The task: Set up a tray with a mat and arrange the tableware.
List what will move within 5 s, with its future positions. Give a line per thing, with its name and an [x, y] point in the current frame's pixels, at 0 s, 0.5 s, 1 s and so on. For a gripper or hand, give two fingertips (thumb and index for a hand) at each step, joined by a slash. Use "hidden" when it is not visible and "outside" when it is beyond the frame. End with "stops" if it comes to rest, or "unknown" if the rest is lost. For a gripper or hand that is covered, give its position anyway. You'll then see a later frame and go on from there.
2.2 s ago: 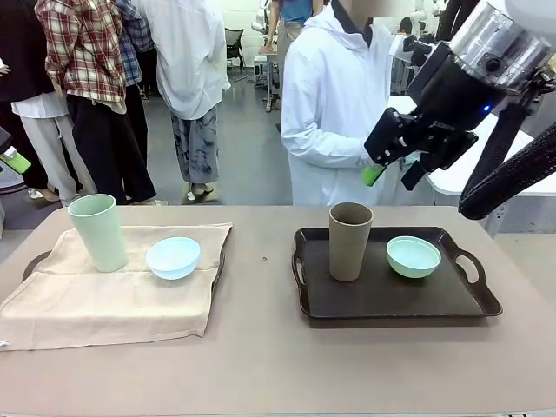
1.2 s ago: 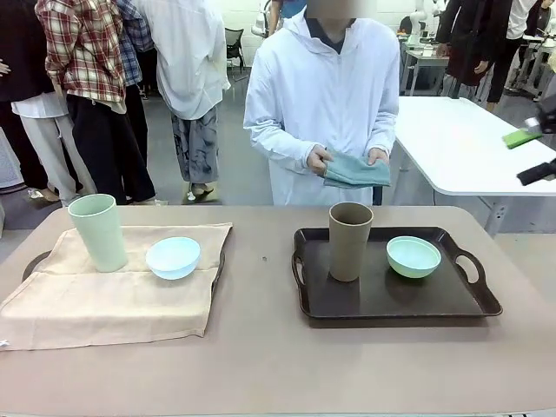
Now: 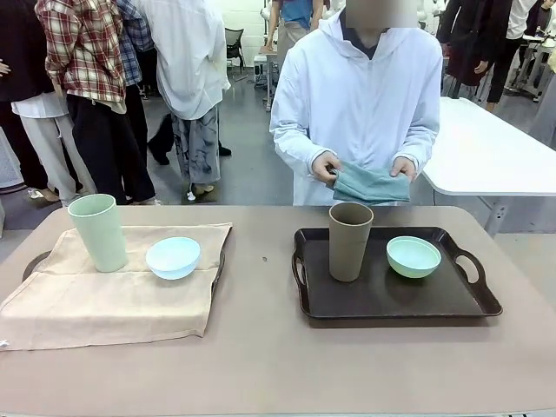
teal cloth mat: [370, 184] [368, 182] [366, 179] [358, 176] [341, 175] [345, 172] [347, 172] [347, 173] [344, 169] [348, 172] [354, 181]
hand on the left: [340, 165]/[335, 175] [338, 166]/[333, 176] [336, 167]/[331, 176] [332, 157]/[328, 165] [338, 143]/[334, 151] [353, 138]/[351, 146] [357, 138]/[356, 146] [358, 140]/[357, 148] [358, 133]/[350, 149] [338, 137]/[335, 149] [313, 142]/[311, 151]
hand on the right: [393, 174]/[404, 177] [392, 171]/[402, 176] [390, 169]/[401, 174] [385, 173]/[396, 179] [376, 160]/[371, 165] [368, 145]/[365, 158] [368, 144]/[368, 156] [369, 145]/[372, 155] [360, 136]/[361, 149] [373, 141]/[374, 152] [396, 148]/[398, 158]
robot's left gripper: outside outside outside outside [46, 98]/[29, 121] [146, 139]/[127, 139] [201, 174]/[188, 162] [215, 188]/[203, 175] [224, 186]/[212, 174] [294, 226]/[288, 207] [316, 236]/[314, 215]
robot's right gripper: outside outside outside outside outside [538, 210]/[507, 184] [495, 231]/[460, 213] [482, 231]/[449, 215] [477, 228]/[443, 214] [460, 232]/[427, 224] [467, 239]/[433, 230]

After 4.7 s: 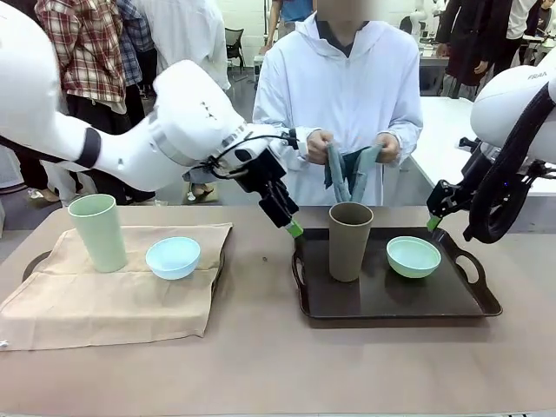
brown cup: [349, 242] [349, 242] [349, 242] [349, 242] [349, 242] [350, 242] [354, 243] [355, 242] [355, 241] [354, 233] [353, 200]
light green bowl: [414, 256] [414, 256] [414, 256] [414, 256] [414, 256] [414, 256] [414, 256] [413, 256] [412, 255] [419, 249] [457, 222]
teal cloth mat: [350, 174] [357, 185] [360, 181] [355, 172] [344, 162] [338, 155] [351, 155] [351, 158] [348, 162] [346, 163] [353, 156]
hand on the left: [330, 139]/[328, 149] [302, 144]/[300, 153] [291, 136]/[293, 147] [304, 124]/[306, 136] [329, 111]/[328, 121] [347, 103]/[342, 110] [334, 108]/[330, 115] [337, 109]/[333, 116] [344, 109]/[340, 116] [349, 109]/[345, 116] outside
hand on the right: [379, 143]/[380, 153] [407, 151]/[411, 161] [419, 154]/[423, 164] [406, 145]/[408, 153] [378, 127]/[377, 135] [360, 113]/[357, 120] [381, 115]/[377, 122] [375, 115]/[370, 123] [362, 114]/[358, 123] [358, 113]/[354, 122] [390, 109]/[386, 117]
robot's left gripper: [307, 236]/[304, 214] [320, 234]/[318, 214] [322, 234]/[321, 214] [321, 241]/[320, 220] [328, 255]/[329, 233] [349, 255]/[349, 232] [358, 262]/[359, 237] [370, 271]/[372, 247] [372, 268]/[373, 247] [369, 261]/[369, 249] [360, 247]/[361, 223]
robot's right gripper: [464, 236]/[430, 227] [469, 240]/[435, 230] [469, 240]/[436, 230] [463, 242]/[431, 233] [462, 245]/[431, 241] [454, 252]/[424, 248] [449, 259]/[419, 255] [440, 261]/[418, 258] [432, 264]/[418, 263] [430, 258]/[428, 258] [454, 239]/[452, 239]

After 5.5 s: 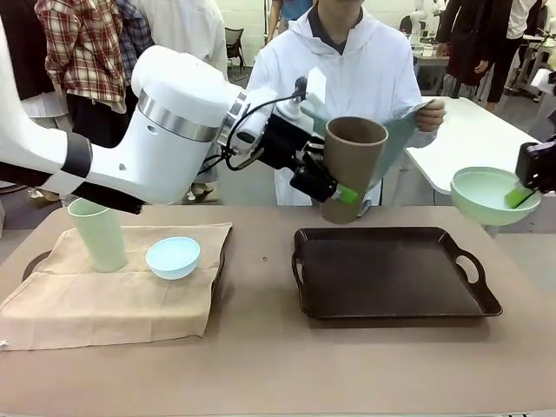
brown cup: [351, 168] [352, 164] [354, 162] [354, 162] [354, 162] [354, 162] [354, 162] [354, 162] [354, 162] [350, 172] [341, 196]
light green bowl: [495, 195] [499, 193] [502, 191] [502, 191] [502, 191] [502, 191] [502, 191] [502, 191] [502, 191] [493, 200] [464, 219]
teal cloth mat: [361, 148] [363, 139] [367, 143] [383, 204] [398, 245] [402, 286] [401, 295] stops
hand on the left: outside outside [281, 65]/[283, 76] [298, 183]/[297, 193] [304, 241]/[306, 255] [299, 280]/[293, 307] [301, 236]/[291, 257] [299, 219]/[292, 227] [294, 209]/[287, 214] [292, 202]/[283, 208] outside
hand on the right: [422, 104]/[418, 112] [441, 74]/[436, 83] [461, 68]/[455, 79] [482, 166]/[487, 175] [514, 234]/[513, 246] [506, 284]/[521, 302] [455, 241]/[469, 252] [435, 222]/[450, 226] [399, 203]/[408, 207] [374, 190]/[377, 195] outside
robot's left gripper: [368, 199]/[366, 172] [371, 194]/[367, 167] [371, 195]/[367, 168] [371, 195]/[367, 168] [371, 195]/[367, 168] [371, 195]/[367, 168] [371, 195]/[367, 168] [371, 195]/[367, 168] [371, 195]/[367, 168] [369, 200]/[366, 173] [358, 222]/[358, 198]
robot's right gripper: [516, 202]/[514, 201] [523, 198]/[521, 198] [523, 198]/[521, 198] [523, 198]/[521, 198] [523, 198]/[521, 198] [523, 198]/[521, 198] [523, 198]/[521, 198] [523, 198]/[521, 198] [523, 198]/[521, 198] [520, 201]/[518, 201] [487, 225]/[485, 225]

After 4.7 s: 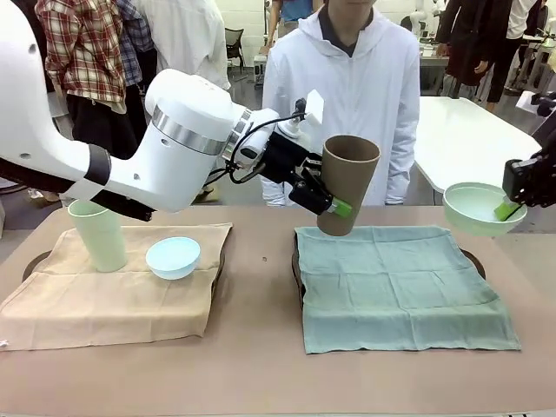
brown cup: [346, 183] [337, 204] [335, 221] [336, 223] [342, 227] [347, 236] stops
light green bowl: [485, 208] [450, 226] [437, 233] [435, 237] [428, 246] [418, 254] [415, 258] stops
robot's left gripper: [362, 214]/[361, 189] [352, 233]/[354, 209] [349, 249]/[351, 226] [350, 250]/[352, 226] [358, 254]/[361, 229] [360, 267]/[364, 242] [359, 268]/[364, 242] [356, 268]/[360, 241] [334, 263]/[331, 239] [299, 258]/[285, 235] [268, 221]/[239, 200]
robot's right gripper: [503, 217]/[501, 216] [468, 232]/[467, 232] [453, 242]/[452, 242] [454, 237]/[453, 237] [444, 254]/[442, 254] [435, 258]/[433, 257] [431, 263]/[425, 262] [453, 257]/[425, 254] [476, 234]/[449, 235] [503, 229]/[474, 231] [541, 229]/[506, 234]

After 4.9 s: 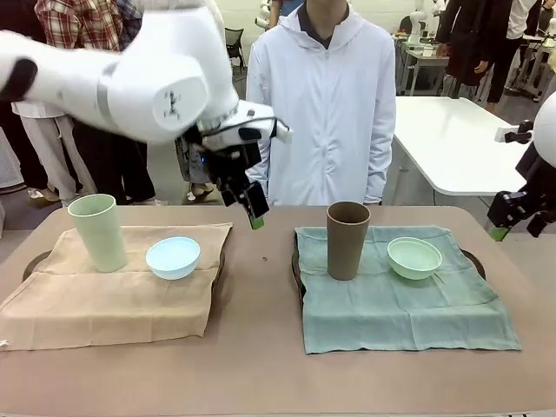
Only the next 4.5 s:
robot's left gripper: [268, 228]/[242, 206] [269, 214]/[237, 195] [271, 216]/[239, 197] [271, 216]/[239, 197] [265, 211]/[233, 192] [170, 176]/[135, 166] [71, 158]/[43, 170] [16, 156]/[1, 187] outside outside
robot's right gripper: [532, 231]/[498, 235] outside/[519, 228] outside/[518, 229] outside/[518, 229] outside/[520, 229] outside/[521, 232] outside/[544, 243] outside outside outside

